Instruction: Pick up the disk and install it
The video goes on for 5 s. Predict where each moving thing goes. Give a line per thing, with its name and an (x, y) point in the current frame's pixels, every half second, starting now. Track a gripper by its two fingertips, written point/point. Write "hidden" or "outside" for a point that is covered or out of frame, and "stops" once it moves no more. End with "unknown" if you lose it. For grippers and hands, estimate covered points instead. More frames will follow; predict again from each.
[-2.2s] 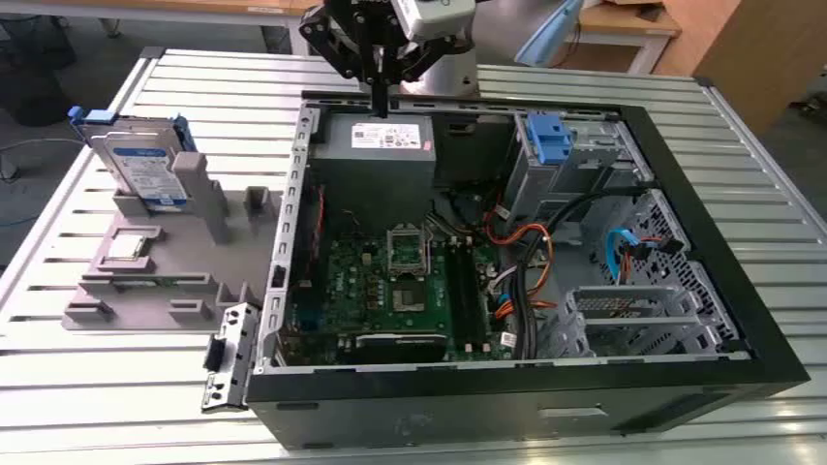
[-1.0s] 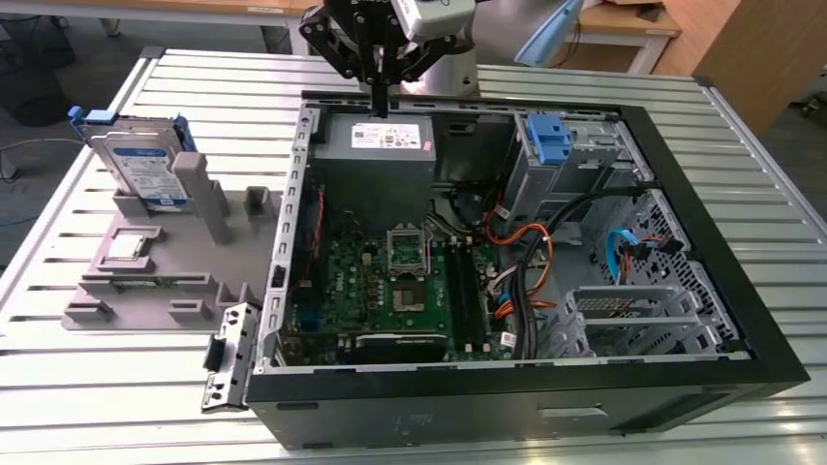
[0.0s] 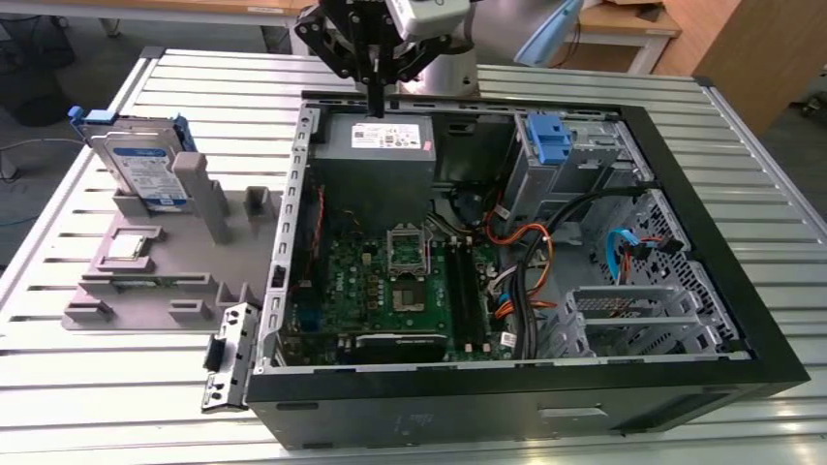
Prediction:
black robot gripper: (372, 116)/(380, 116) (366, 116)/(373, 116) (363, 116)/(371, 116) (360, 116)/(368, 116) (357, 116)/(365, 116) (356, 116)/(363, 116) (348, 116)/(356, 116) (339, 115)/(346, 115) (332, 115)/(340, 115) stops

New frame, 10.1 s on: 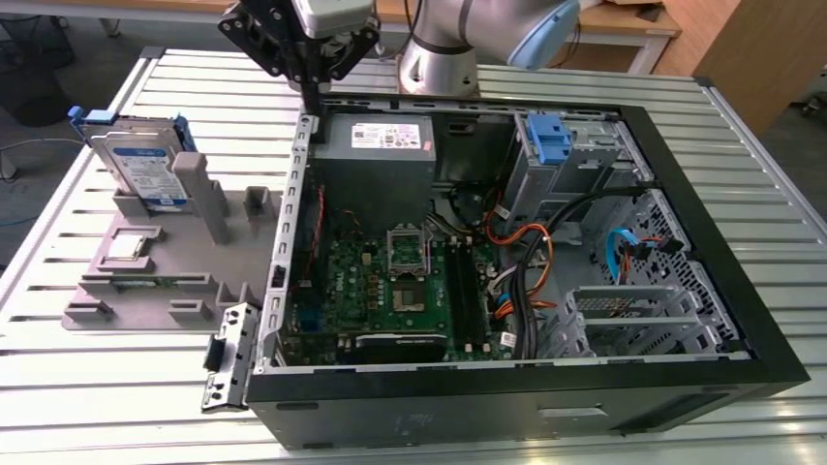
black robot gripper: (310, 115)/(318, 115) (309, 115)/(316, 115) (306, 115)/(314, 115) (302, 115)/(310, 115) (301, 115)/(308, 115) (297, 115)/(305, 115) stops

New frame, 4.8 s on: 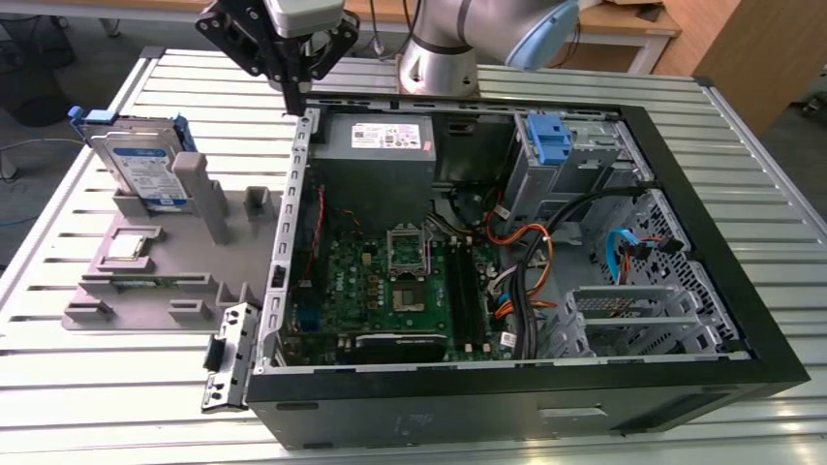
black robot gripper: (292, 115)/(300, 115) (289, 115)/(297, 115) (283, 115)/(291, 115) (274, 115)/(281, 115) (263, 115)/(271, 115) (253, 115)/(261, 115) (245, 115)/(253, 115) (237, 115)/(245, 115) (230, 115)/(238, 115) (223, 115)/(230, 115) (215, 114)/(223, 114)

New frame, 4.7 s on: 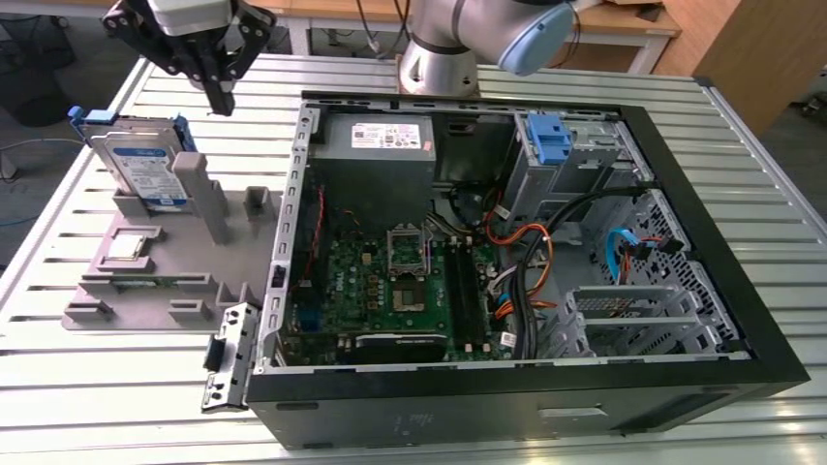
black robot gripper: (220, 115)/(227, 115) (212, 114)/(220, 114) (205, 114)/(213, 114) (200, 114)/(208, 114) (193, 114)/(201, 114) (186, 114)/(194, 114) (184, 114)/(191, 114) (181, 114)/(189, 114) (179, 114)/(186, 114) stops

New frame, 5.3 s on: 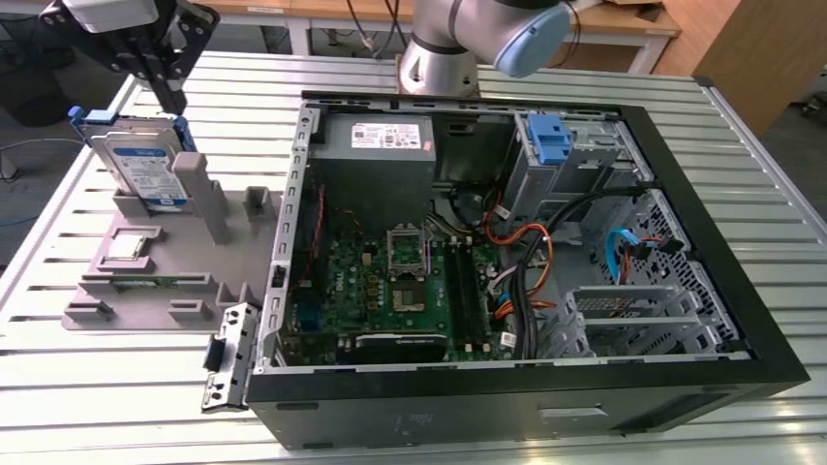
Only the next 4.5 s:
black robot gripper: (171, 114)/(178, 114) (166, 114)/(173, 114) (161, 114)/(168, 114) (155, 114)/(163, 114) (149, 113)/(157, 113) (144, 112)/(152, 112) (142, 112)/(150, 112) (140, 112)/(148, 112) stops

